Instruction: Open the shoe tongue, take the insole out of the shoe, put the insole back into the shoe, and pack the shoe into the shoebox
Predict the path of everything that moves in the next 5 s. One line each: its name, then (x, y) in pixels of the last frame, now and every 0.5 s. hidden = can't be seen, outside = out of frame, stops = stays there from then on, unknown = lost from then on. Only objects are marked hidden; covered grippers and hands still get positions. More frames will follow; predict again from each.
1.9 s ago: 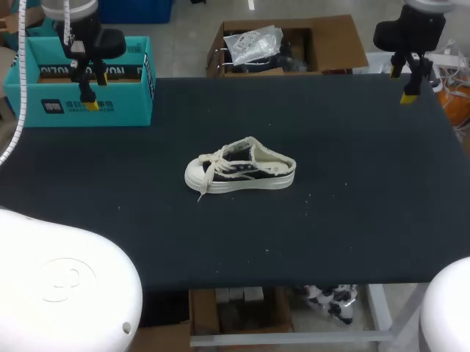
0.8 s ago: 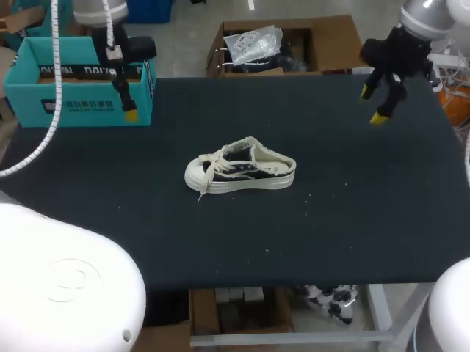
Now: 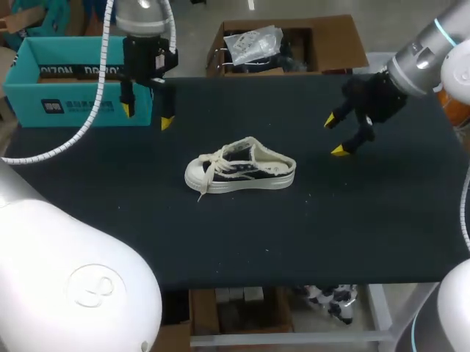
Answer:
robot's left gripper: (148, 115) (185, 121) (210, 131) (217, 134) (222, 137) (235, 144) (243, 151) (236, 147) (199, 151) (195, 151) (211, 122)
robot's right gripper: (334, 136) (319, 150) (297, 166) (282, 172) (274, 173) (271, 176) stops

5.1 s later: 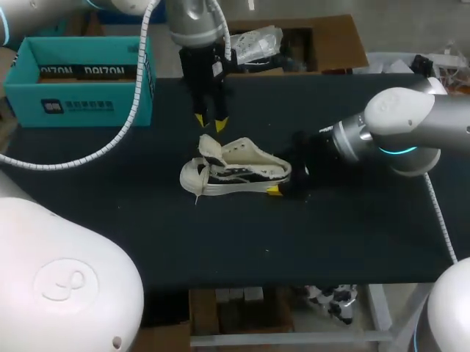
robot's left gripper: (212, 120) (217, 119) (231, 144) (230, 150) (241, 163) (243, 175) (242, 180) (242, 178) (242, 175) (243, 174) (238, 168)

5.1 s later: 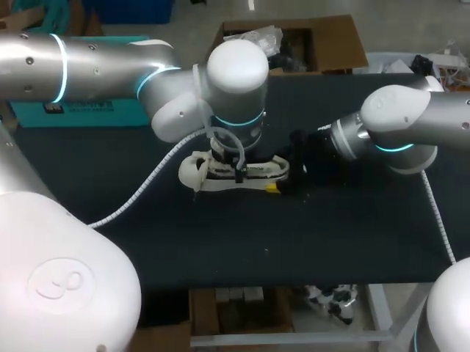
blue and white insole: (236, 172) (238, 169) (244, 165) (248, 161) (252, 165) (252, 165) (252, 165) (252, 164) (252, 163) (252, 160) (251, 157)
robot's left gripper: (238, 167) (243, 162) (248, 151) (247, 149) (258, 156) (266, 163) (271, 165) (274, 162) (271, 156) (271, 154) (262, 146)

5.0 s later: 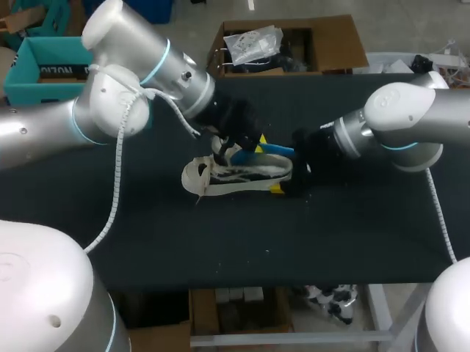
blue and white insole: (251, 157) (256, 147) (242, 128) (220, 96) (203, 84) (167, 87) (133, 90) (117, 95) (113, 92) (133, 72) (159, 47)
robot's left gripper: (262, 146) (267, 130) (242, 106) (222, 73) (206, 70) (154, 71) (116, 76) (95, 88) (93, 80) (119, 59) (143, 28)
robot's right gripper: (272, 173) (285, 172) (301, 151) (308, 136) (305, 126) (282, 117) (258, 131) (249, 145) stops

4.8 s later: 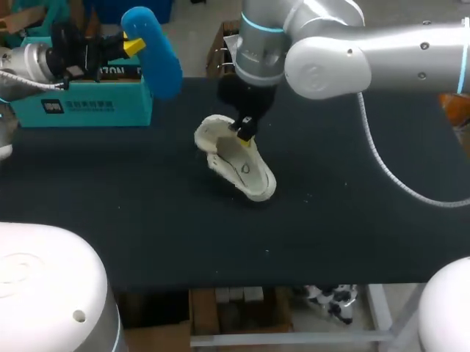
black and white canvas shoe: (236, 158) (237, 168) (245, 169) (249, 168) stops
blue and white insole: (154, 54) (167, 37) (165, 36) (160, 34) (157, 49) (162, 72) (176, 88) (190, 105) (202, 113) (213, 120) (222, 126)
robot's left gripper: (137, 38) (149, 23) (147, 23) (141, 17) (138, 34) (146, 50) (168, 83) (174, 85) (195, 94) (203, 101) (209, 100)
robot's right gripper: (248, 140) (252, 153) (262, 155) (266, 153) (278, 154) (276, 156) (287, 170) (292, 171) (290, 176) (295, 178) (295, 180)

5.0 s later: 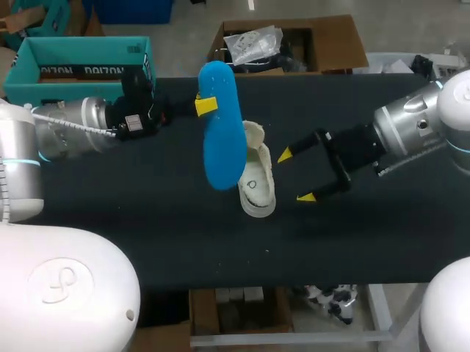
blue and white insole: (222, 126) (222, 126) (222, 126) (229, 129) (250, 139) (258, 146) (261, 151) (269, 163) (273, 167) (274, 182) (274, 192)
robot's left gripper: (209, 100) (208, 101) (208, 101) (211, 102) (240, 123) (244, 130) (247, 137) (216, 124) (211, 116) stops
robot's right gripper: (294, 180) (294, 178) (293, 175) (289, 170) (276, 172) (276, 175) (278, 176) (284, 186) (289, 189) (284, 202) (291, 212)

